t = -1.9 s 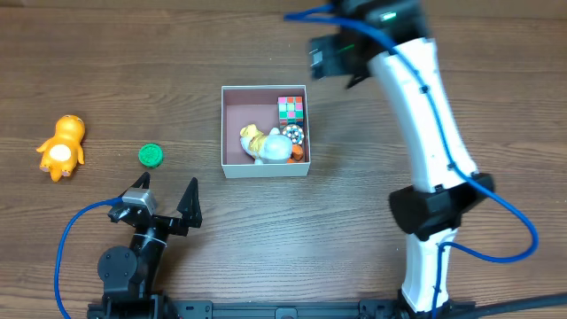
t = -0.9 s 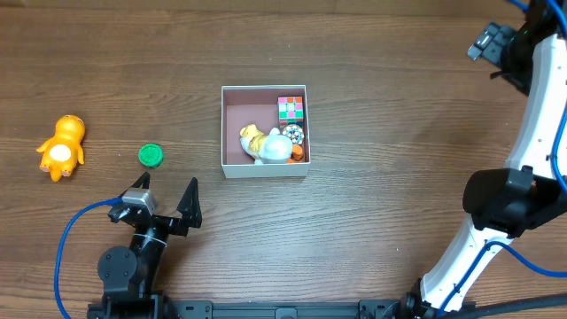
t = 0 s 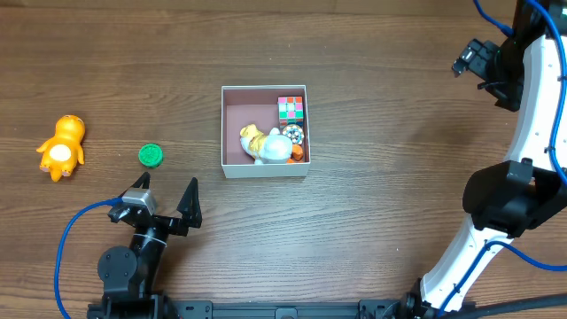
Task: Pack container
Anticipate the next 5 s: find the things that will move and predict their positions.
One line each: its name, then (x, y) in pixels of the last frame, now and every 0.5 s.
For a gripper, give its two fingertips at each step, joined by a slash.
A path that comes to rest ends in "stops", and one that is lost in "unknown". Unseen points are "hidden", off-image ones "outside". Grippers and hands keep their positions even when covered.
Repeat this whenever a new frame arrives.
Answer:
robot's left gripper: (150, 175)/(194, 180) (152, 175)/(195, 180) (172, 178)/(209, 188) (155, 184)/(201, 197) (139, 179)/(193, 196) (132, 170)/(184, 175) (112, 185)/(166, 177) (95, 183)/(149, 172) (84, 177)/(138, 167) (58, 163)/(111, 153) (30, 156)/(82, 141)
robot's right gripper: (457, 76)/(496, 102) (453, 76)/(492, 102) (445, 74)/(484, 98) stops

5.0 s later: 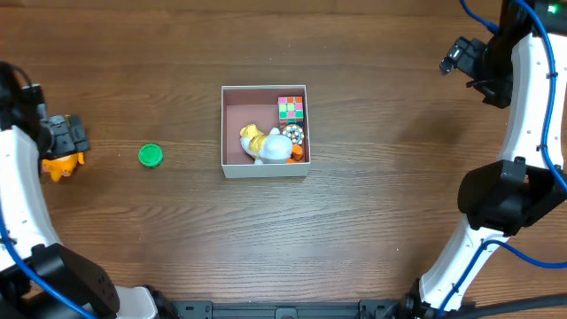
orange toy animal: (62, 148) (62, 148) (62, 148) (63, 148) (63, 148) (64, 149) (65, 150) (66, 149) (68, 148) (57, 104) (122, 58)
robot's left gripper: (30, 156)/(82, 141) (22, 153)/(72, 144) (51, 151)/(93, 143) (43, 151)/(87, 143) (44, 153)/(88, 146) (43, 152)/(88, 145) (52, 163)/(94, 156) (53, 162)/(91, 155) (59, 156)/(79, 151) (54, 136)/(70, 132) (97, 56)/(116, 55)

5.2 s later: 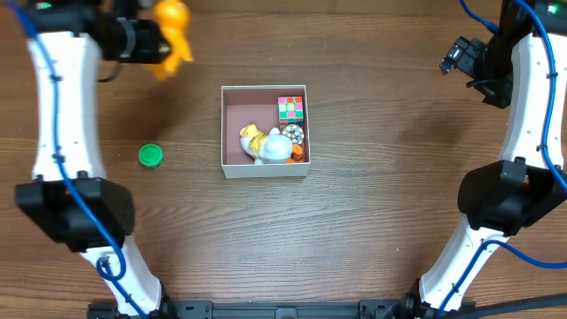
orange toy animal: (168, 39) (241, 62) (255, 89) (250, 109) (245, 122) (243, 120) (243, 118) (245, 118) (256, 120) stops
robot's left gripper: (155, 49)/(173, 49) (237, 66)/(254, 67) (244, 102)/(262, 99) (239, 116)/(257, 112) (233, 127)/(252, 122) (229, 124)/(252, 119) (228, 121)/(253, 115) (227, 120)/(254, 114) (226, 118)/(257, 110) (227, 115)/(258, 107) (250, 117)/(263, 114)

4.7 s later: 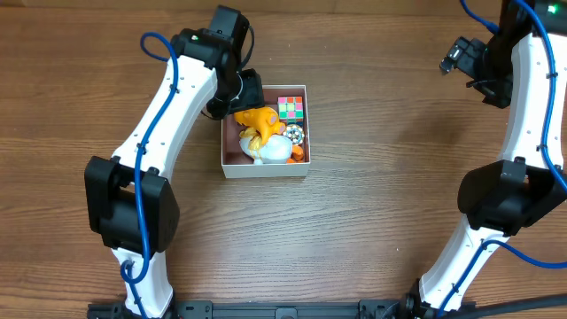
robot's left gripper: (234, 110)/(260, 104) (255, 125)/(268, 122) (252, 127)/(273, 124) (253, 105)/(279, 103) (210, 93)/(257, 94) (163, 95)/(211, 89) (128, 137)/(183, 131) (120, 166)/(168, 155) (124, 157)/(168, 149) (131, 163)/(173, 155) (129, 159)/(170, 153)

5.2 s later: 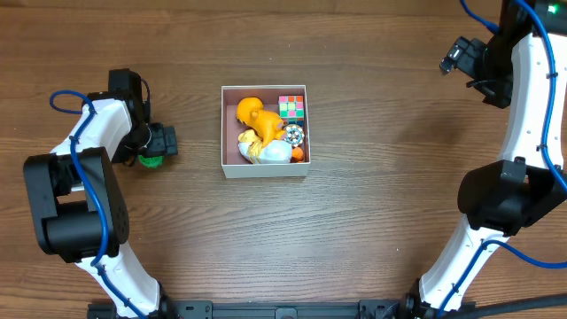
round green plastic toy: (151, 155) (151, 155) (151, 155) (151, 156) (150, 135) (149, 108) (236, 100) (239, 121) (237, 132) stops
robot's left gripper: (130, 159)/(171, 153) (131, 158)/(171, 152) (135, 159)/(173, 153) (141, 158)/(170, 153) (145, 159)/(165, 155) (142, 109)/(163, 106) (228, 96)/(250, 101) (232, 108)/(255, 115) (226, 111)/(258, 121) (224, 69)/(269, 82) (184, 72)/(237, 88)

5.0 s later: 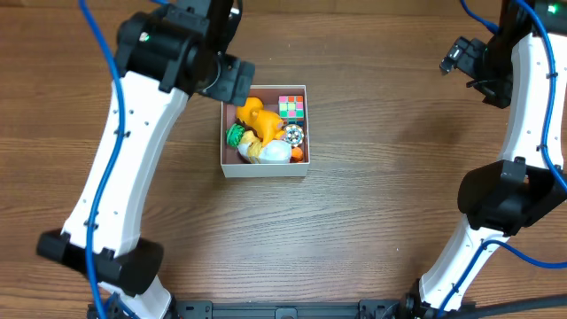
robot's left gripper: (184, 72)/(237, 88) (135, 103)/(200, 112) (122, 156)/(188, 164) (125, 204)/(188, 214) (125, 204)/(188, 216) (99, 179)/(167, 184) (79, 175)/(147, 176) (107, 183)/(167, 189) (124, 175)/(180, 183) (132, 174)/(186, 187) (139, 166)/(192, 177)

